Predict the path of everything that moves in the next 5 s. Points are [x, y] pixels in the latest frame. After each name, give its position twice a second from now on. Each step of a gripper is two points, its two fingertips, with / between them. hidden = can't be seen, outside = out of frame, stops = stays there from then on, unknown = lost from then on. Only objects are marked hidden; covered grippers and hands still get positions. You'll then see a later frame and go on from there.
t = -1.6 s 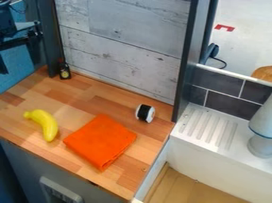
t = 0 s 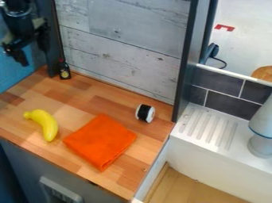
small dark bottle with yellow label: [64, 70] [64, 70] [64, 70] [64, 70] [64, 70] [62, 67] [60, 63] [58, 81] [57, 100] [83, 131] [96, 145]
black robot gripper: [26, 66]/[46, 52] [47, 68]/[59, 58] [56, 68]/[64, 59] [57, 71]/[66, 61] [58, 74]/[67, 66] [57, 71]/[66, 65] [54, 64]/[62, 60] [51, 83]/[63, 77] [49, 101]/[63, 94] [74, 131]/[90, 126] [86, 145]/[103, 141]

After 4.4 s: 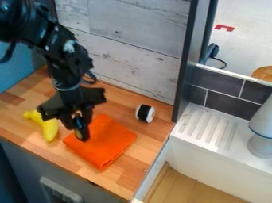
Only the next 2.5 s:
small dark bottle with yellow label: [80, 128] [93, 142] [107, 151] [113, 161] [117, 165] [116, 165]
black robot gripper: [71, 129]/[88, 122] [84, 142]/[101, 138] [96, 150]/[115, 147] [103, 159]/[121, 157] [108, 163]/[125, 163] [99, 167]/[129, 167]

